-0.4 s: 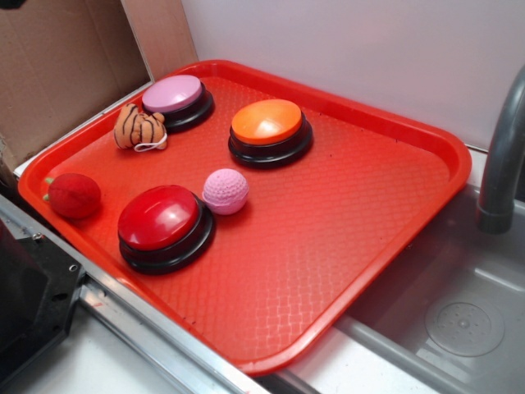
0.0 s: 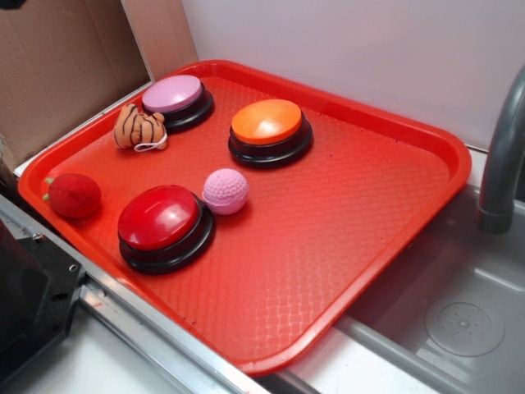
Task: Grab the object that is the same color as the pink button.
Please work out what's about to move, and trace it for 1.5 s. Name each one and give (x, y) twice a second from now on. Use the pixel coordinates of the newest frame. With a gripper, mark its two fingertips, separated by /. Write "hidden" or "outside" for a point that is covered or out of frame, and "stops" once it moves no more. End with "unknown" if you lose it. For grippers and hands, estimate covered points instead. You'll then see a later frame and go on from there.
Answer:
robot's right gripper: outside/(22, 3) (63, 32)/(108, 54) (156, 117)/(205, 145) (201, 166)/(249, 193)

